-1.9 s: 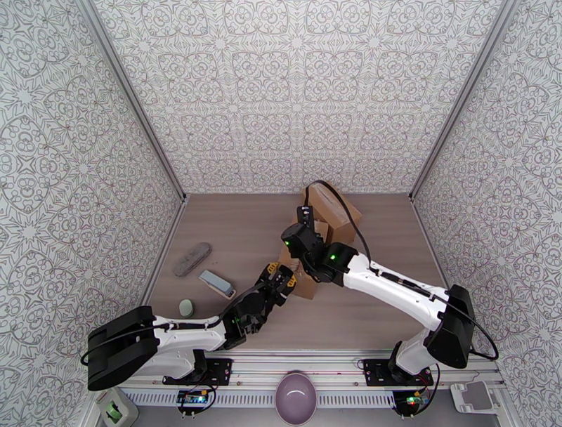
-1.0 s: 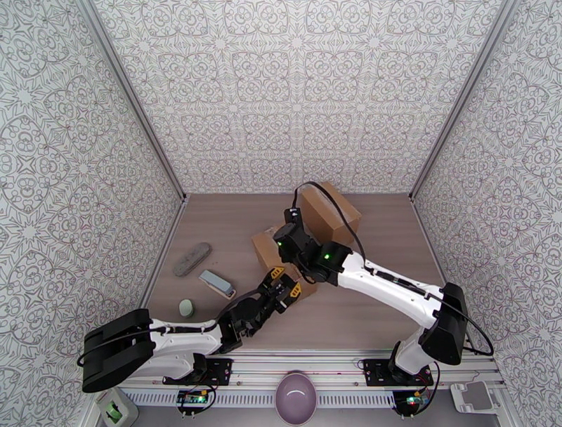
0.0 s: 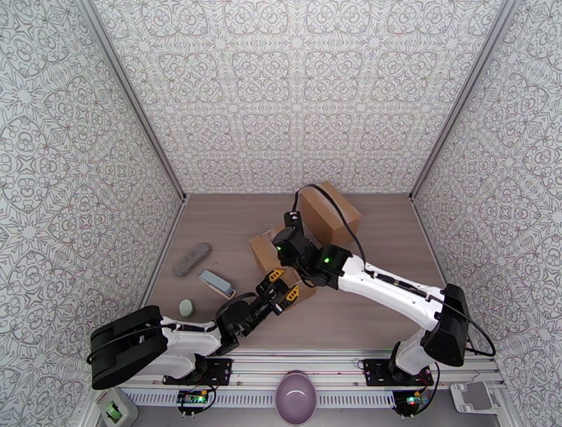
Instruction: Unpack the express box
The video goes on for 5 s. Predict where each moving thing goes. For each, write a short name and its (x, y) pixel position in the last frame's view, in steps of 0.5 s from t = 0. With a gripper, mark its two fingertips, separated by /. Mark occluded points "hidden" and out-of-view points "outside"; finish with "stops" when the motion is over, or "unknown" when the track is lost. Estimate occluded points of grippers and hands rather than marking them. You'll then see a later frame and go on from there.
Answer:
cardboard box with slit tape: (283, 264) (283, 264) (282, 264) (286, 263) (288, 264) (286, 265) (294, 270) (299, 272) (299, 271) (293, 263) (295, 258)
left gripper: (284, 270)/(298, 286) (284, 270)/(299, 284) (284, 269)/(299, 283) (284, 269)/(299, 283) (285, 271)/(299, 286) (284, 268)/(298, 281) (270, 261)/(285, 271) (262, 258)/(279, 268) (262, 260)/(280, 273) (274, 268)/(291, 285) (285, 267)/(299, 284)

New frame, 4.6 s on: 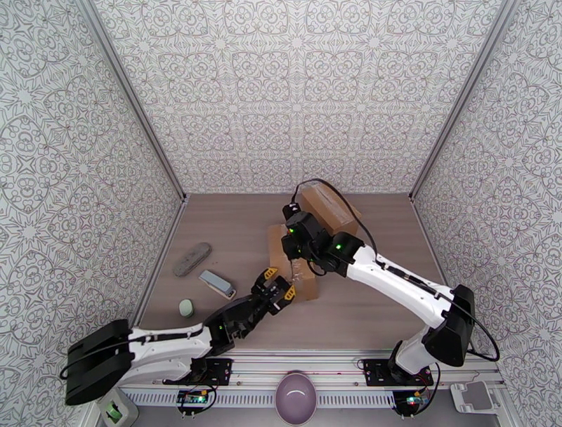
left gripper: (278, 269)/(293, 286) (287, 266)/(300, 283) (285, 262)/(300, 280) (284, 260)/(300, 279) (286, 264)/(300, 282) (278, 265)/(294, 286) (268, 266)/(287, 289) stops

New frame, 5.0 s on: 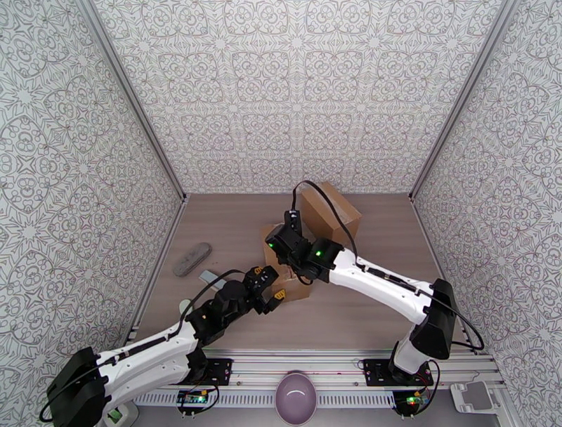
cardboard box with slit tape: (286, 262) (287, 262) (285, 261) (284, 259) (283, 257) (282, 254) (285, 252) (289, 250) (295, 248) (301, 247) (303, 246)
red utility knife: (284, 259) (284, 258) (285, 258) (286, 259) (289, 260) (291, 260) (293, 259) (295, 259) (298, 259) (300, 263) (304, 266)
left gripper: (264, 267)/(284, 291) (268, 264)/(287, 289) (272, 263)/(292, 287) (275, 262)/(294, 285) (273, 261)/(293, 282) (272, 258)/(293, 279) (273, 255)/(294, 276) (273, 254)/(295, 274) (275, 252)/(297, 272) (272, 250)/(294, 267) (261, 248)/(286, 262)
right gripper: (282, 263)/(289, 262) (282, 262)/(289, 261) (282, 262)/(289, 261) (283, 262)/(290, 261) (286, 263)/(293, 263) (288, 263)/(295, 263) (290, 262)/(297, 262) (292, 261)/(299, 262) (294, 261)/(301, 262) (297, 265)/(304, 266) (300, 269)/(307, 269)

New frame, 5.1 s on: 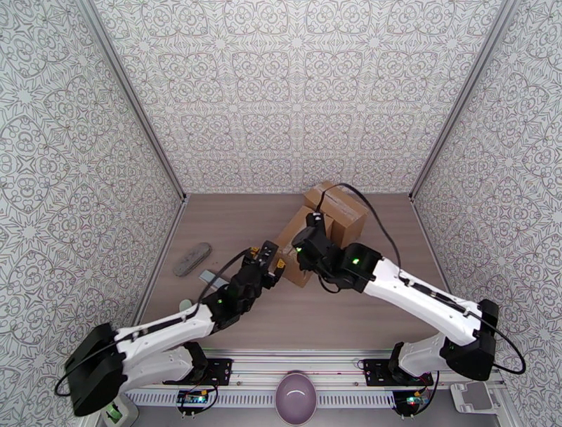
cardboard box with slit tape: (302, 246) (302, 246) (300, 244) (293, 244) (285, 243) (281, 242) (281, 242) (283, 242) (281, 249) (279, 253) (279, 253)
red utility knife: (306, 265) (335, 256) (320, 243) (321, 239) (322, 235) (319, 248) (309, 263) (313, 257) (324, 247) (334, 239) (333, 233)
left gripper: (256, 248)/(284, 261) (249, 231)/(276, 237) (268, 234)/(286, 246) (260, 224)/(279, 234) (252, 213)/(271, 222) (248, 203)/(266, 208) (252, 202)/(269, 206) (250, 212)/(266, 217) (249, 222)/(266, 236) (266, 231)/(278, 256) (287, 233)/(294, 264)
right gripper: (303, 268)/(310, 268) (333, 258)/(339, 257) (316, 246)/(323, 245) (318, 243)/(325, 241) (319, 239)/(327, 238) (316, 252)/(323, 250) (306, 268)/(313, 266) (311, 262)/(318, 259) (321, 250)/(328, 250) (330, 239)/(334, 244) (327, 233)/(330, 239)

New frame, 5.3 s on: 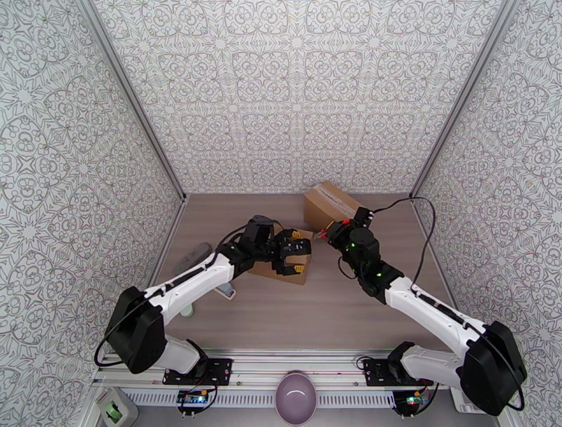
red utility knife: (332, 229) (331, 229) (330, 230) (329, 232) (331, 233) (332, 235) (333, 235) (333, 236) (333, 240) (330, 246) (338, 245)
right gripper: (325, 229)/(328, 235) (324, 229)/(327, 235) (323, 229)/(327, 235) (324, 231)/(327, 237) (326, 231)/(329, 238) (328, 232)/(330, 238) (329, 232)/(331, 238) (330, 234)/(331, 240) (329, 237)/(331, 244) (326, 244)/(328, 250) (333, 243)/(335, 249)

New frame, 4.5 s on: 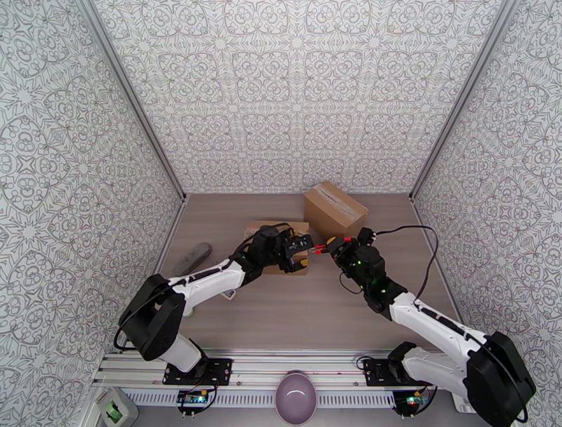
cardboard box with slit tape: (278, 247) (286, 250) (293, 252) (295, 252) (298, 252) (292, 249) (285, 246) (277, 242) (274, 242) stops
red utility knife: (330, 246) (338, 245) (347, 243) (358, 240) (370, 238) (353, 235) (329, 232) (305, 229) (310, 230) (321, 231) (303, 252)
left gripper: (298, 232)/(307, 262) (294, 232)/(305, 262) (290, 233)/(302, 263) (284, 236)/(296, 267) (278, 239)/(291, 270) (271, 242)/(286, 268) (264, 244)/(281, 264) (258, 246)/(276, 260) (249, 227)/(266, 235) (239, 203)/(255, 206) (239, 212)/(255, 215)
right gripper: (326, 244)/(328, 250) (333, 243)/(335, 249) (340, 242)/(343, 248) (351, 239)/(354, 246) (362, 237)/(365, 244) (346, 235)/(350, 240) (324, 233)/(329, 236) (301, 231)/(308, 232) (306, 233)/(313, 233) (318, 236)/(325, 235) (300, 258)/(307, 257)

